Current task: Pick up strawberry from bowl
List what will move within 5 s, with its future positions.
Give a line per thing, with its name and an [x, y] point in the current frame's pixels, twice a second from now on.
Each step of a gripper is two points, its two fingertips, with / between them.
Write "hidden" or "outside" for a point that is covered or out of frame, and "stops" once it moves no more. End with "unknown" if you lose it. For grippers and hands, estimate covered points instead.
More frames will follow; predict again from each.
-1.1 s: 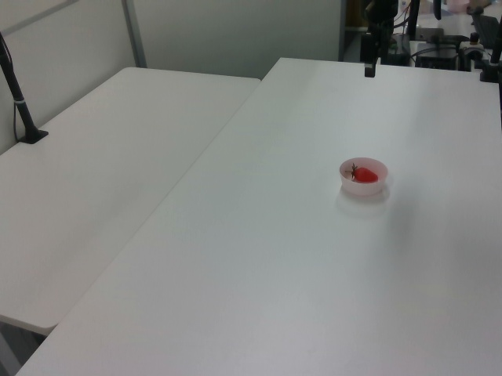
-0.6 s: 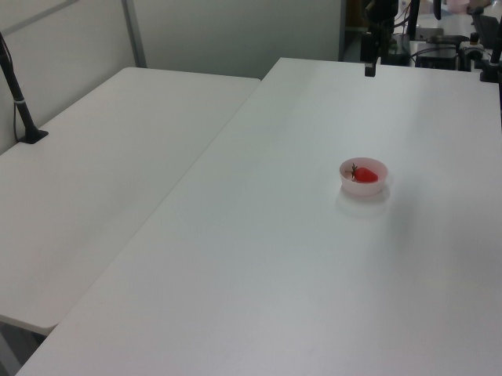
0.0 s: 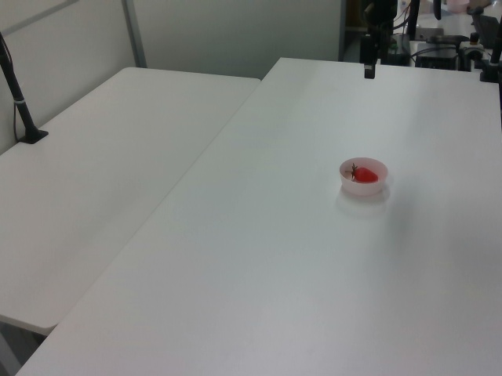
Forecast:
red strawberry: [364, 175] [364, 175] [364, 175] [364, 175] [364, 175] [364, 176] [364, 174] [363, 163] [362, 134] [370, 124] [375, 122]
gripper: [382, 59]/[370, 77] [374, 82]/[367, 101] [375, 122]/[368, 138] [370, 153]/[361, 169] [366, 162]/[357, 179] [365, 168]/[356, 184] [361, 175]/[355, 185] [360, 164]/[354, 174] [357, 126]/[352, 134] [366, 123]/[362, 131] [366, 96]/[354, 114]

